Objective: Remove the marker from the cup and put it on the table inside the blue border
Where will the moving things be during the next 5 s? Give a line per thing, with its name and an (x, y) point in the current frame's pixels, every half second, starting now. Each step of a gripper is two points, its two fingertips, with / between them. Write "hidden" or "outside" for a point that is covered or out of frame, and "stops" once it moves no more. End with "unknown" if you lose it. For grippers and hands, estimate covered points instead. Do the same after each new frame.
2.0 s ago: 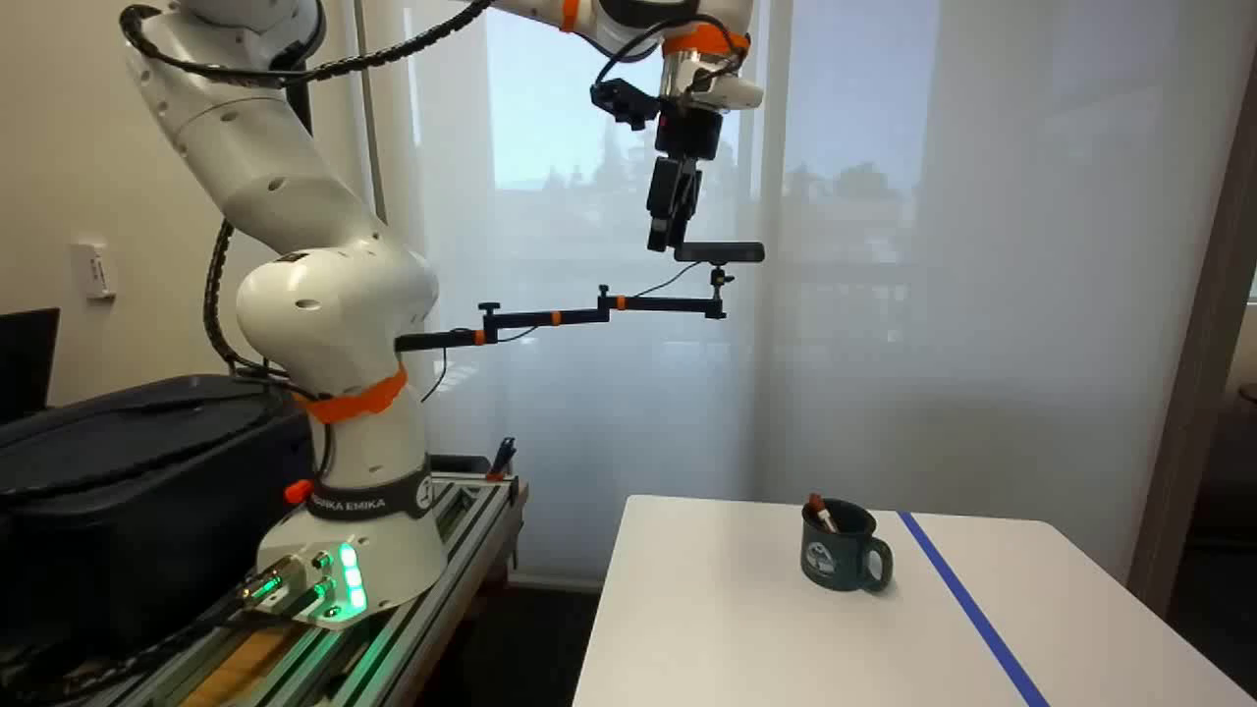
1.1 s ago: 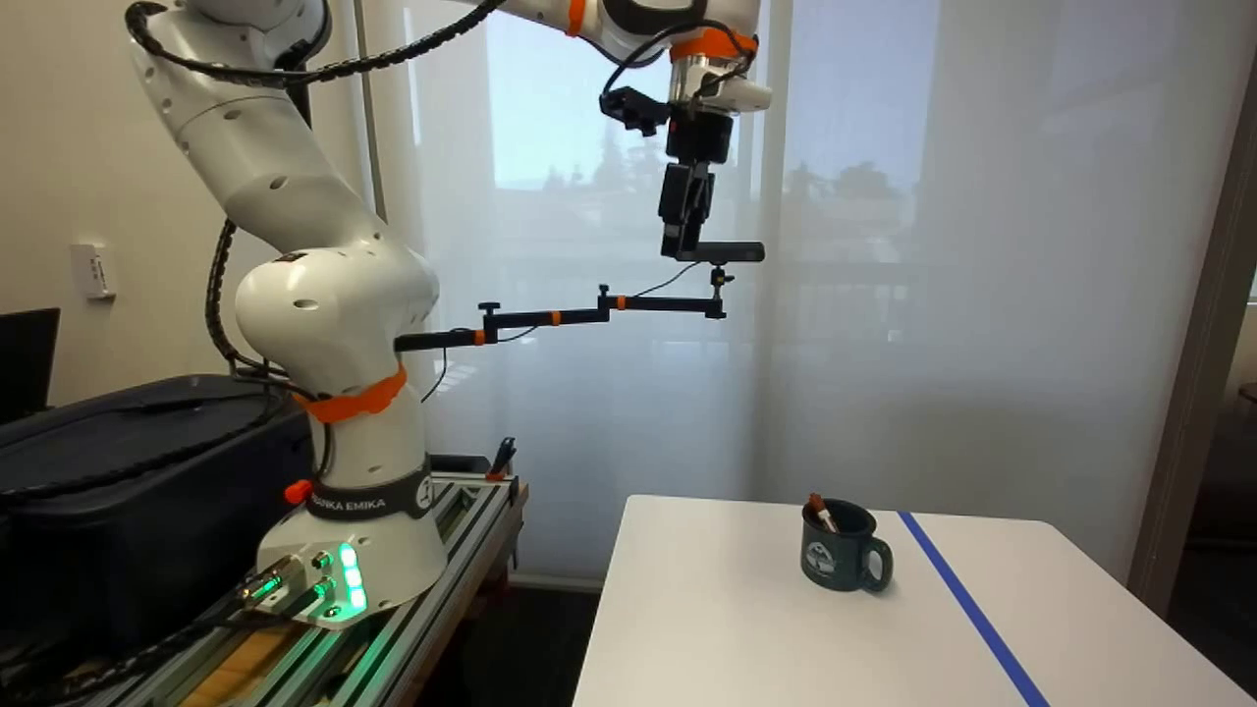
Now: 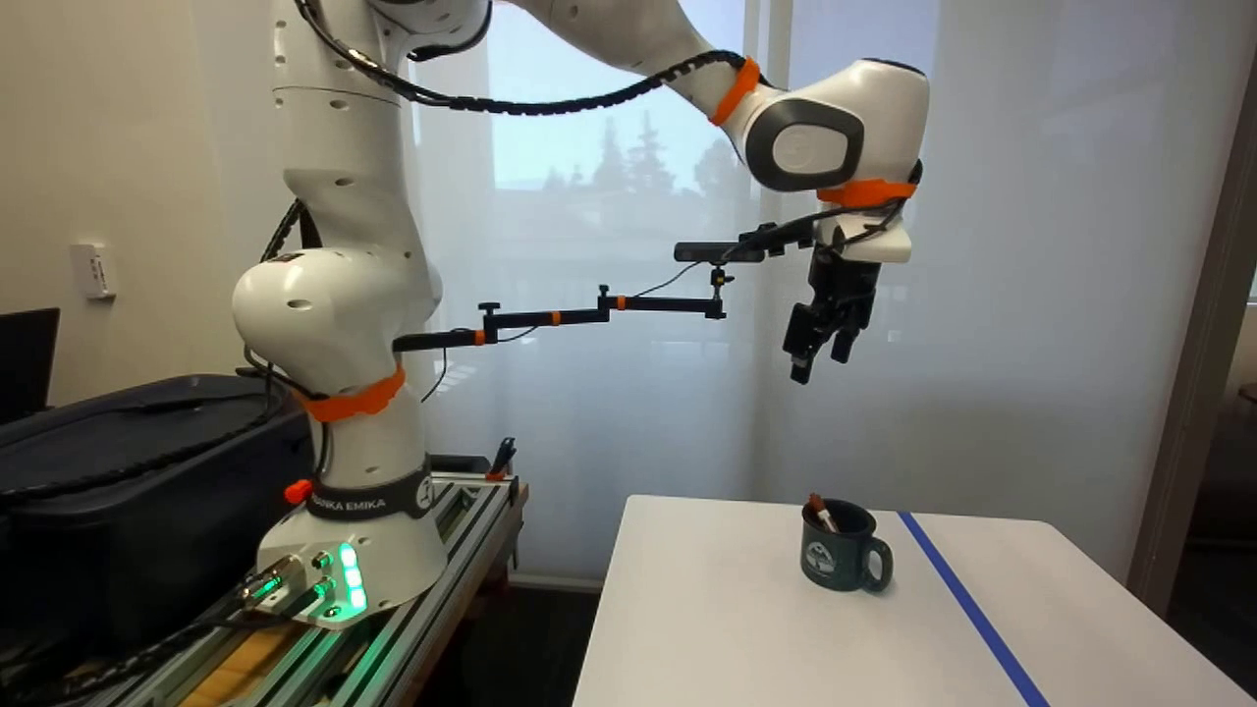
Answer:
gripper: (801, 383)/(837, 363) (816, 427)/(856, 409) (819, 464)/(857, 447) (824, 479)/(859, 462) (830, 502)/(864, 483) (836, 521)/(869, 501) (835, 522)/(862, 505) (840, 513)/(869, 493) (840, 515)/(860, 501) (836, 514)/(858, 501) (829, 505)/(849, 494)

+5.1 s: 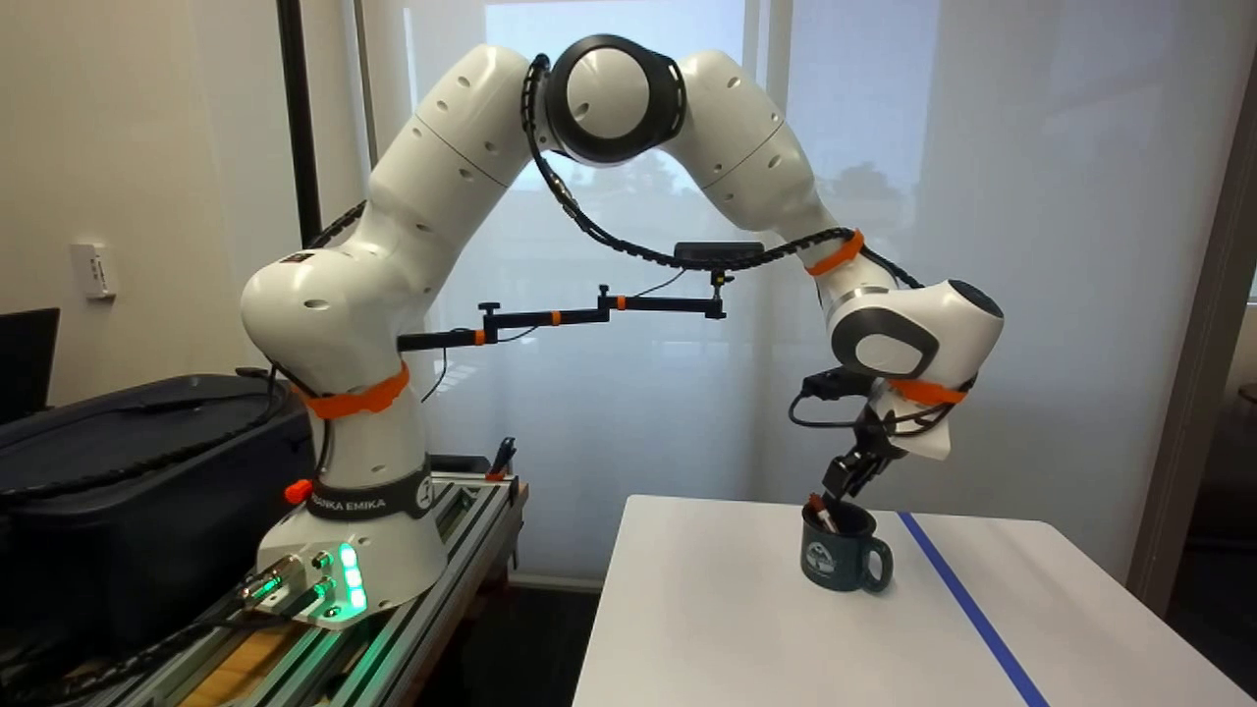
white marker with red cap: (835, 532) (835, 532) (835, 532) (835, 532) (836, 532) (840, 525) (841, 477) (860, 464) (880, 532) (859, 602) (837, 673)
gripper: (828, 505)/(848, 494) (816, 514)/(832, 506) (810, 509)/(825, 502) (811, 509)/(823, 503) (809, 505)/(821, 498) (816, 498)/(823, 495) (810, 444)/(816, 440) (823, 421)/(829, 419) (842, 512)/(851, 507) (834, 615)/(845, 610) (801, 669)/(813, 664)

